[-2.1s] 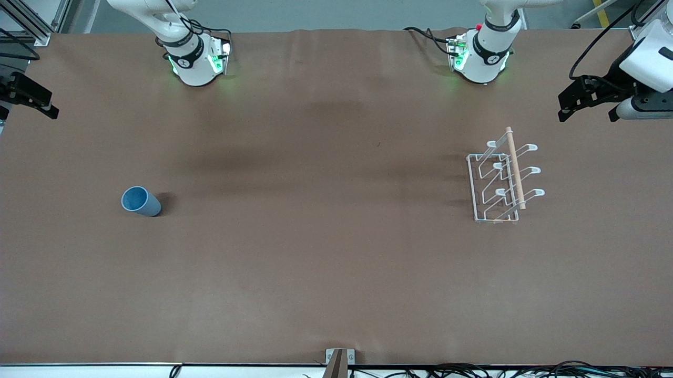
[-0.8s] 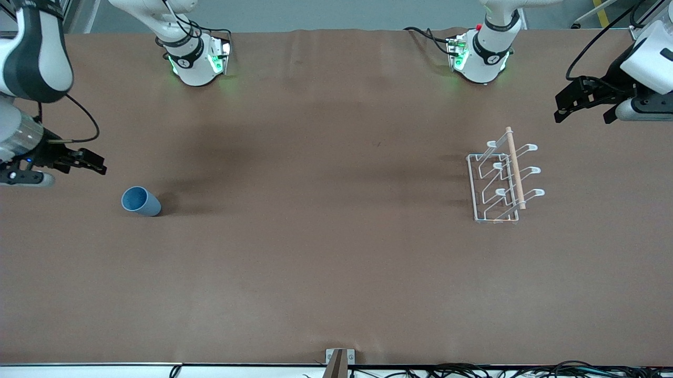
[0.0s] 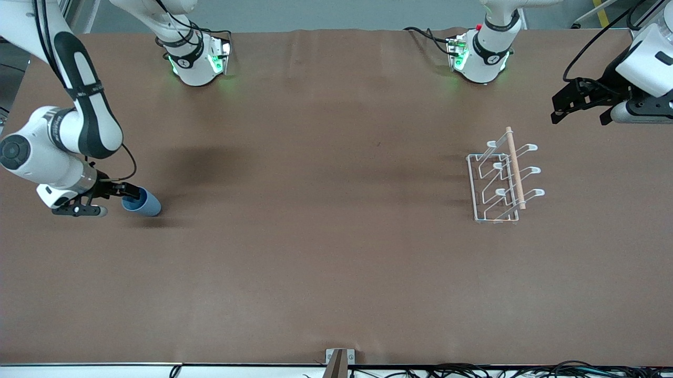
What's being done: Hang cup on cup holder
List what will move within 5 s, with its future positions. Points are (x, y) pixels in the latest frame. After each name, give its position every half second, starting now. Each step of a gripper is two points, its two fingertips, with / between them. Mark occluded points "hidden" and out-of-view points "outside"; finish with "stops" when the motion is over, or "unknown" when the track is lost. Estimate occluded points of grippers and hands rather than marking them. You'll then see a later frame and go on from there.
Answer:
blue cup: (141, 202) (141, 201) (141, 201) (133, 197) (197, 187) (260, 170) (294, 136) (311, 124) (321, 117) stops
robot's left gripper: (554, 121)/(600, 122) (553, 117)/(598, 118) (549, 105)/(592, 106) (540, 101)/(582, 103) (520, 102)/(562, 110) (422, 81)/(460, 104) (377, 75)/(406, 107) (341, 70)/(364, 104) (325, 84)/(346, 117) (322, 92)/(341, 124) (319, 104)/(337, 134)
robot's right gripper: (110, 196)/(137, 196) (122, 199)/(143, 199) (131, 201)/(132, 201) (122, 199)/(124, 199) (185, 190)/(187, 189) (251, 174)/(252, 174) (287, 139)/(288, 138) (305, 126)/(306, 125) (316, 119)/(317, 118) stops

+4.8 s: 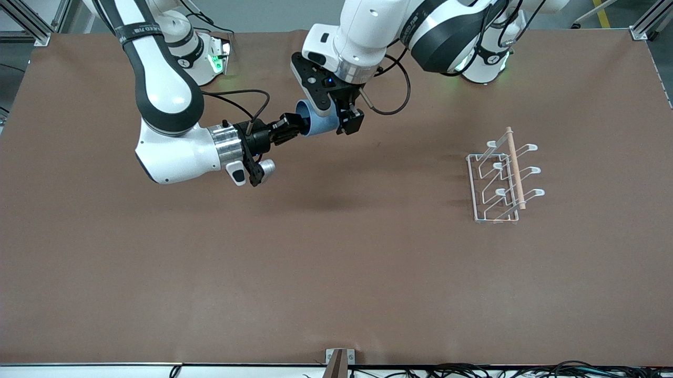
blue cup: (322, 117) (322, 120) (323, 123) (359, 135) (450, 146) (508, 158) (518, 176) (514, 182) (508, 185) (499, 191) (493, 195)
robot's left gripper: (321, 100)/(339, 131) (318, 108)/(333, 134) (320, 112)/(334, 137) (360, 126)/(375, 148) (442, 134)/(460, 154) (503, 148)/(519, 170) (516, 167)/(526, 191) (516, 170)/(522, 195) (512, 173)/(517, 197) (505, 177)/(512, 199) (497, 176)/(513, 194)
robot's right gripper: (317, 118)/(318, 117) (317, 121)/(318, 119) (316, 122)/(319, 119) (295, 137)/(307, 125) (229, 174)/(250, 161) (131, 179)/(162, 169) (42, 158)/(80, 150) (33, 145)/(75, 140) (39, 132)/(80, 130) (33, 130)/(74, 130) (31, 133)/(73, 134)

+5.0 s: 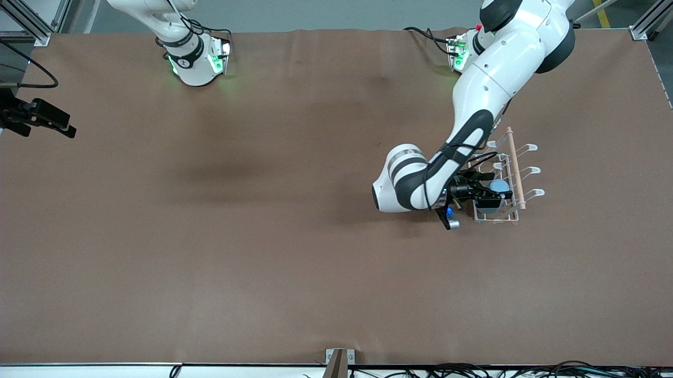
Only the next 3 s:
robot's left gripper: (496, 176)/(513, 194) (476, 181)/(506, 188) (487, 181)/(529, 177) (538, 151)/(591, 141) (535, 150)/(587, 142) (577, 129)/(625, 121) (568, 118)/(614, 117)

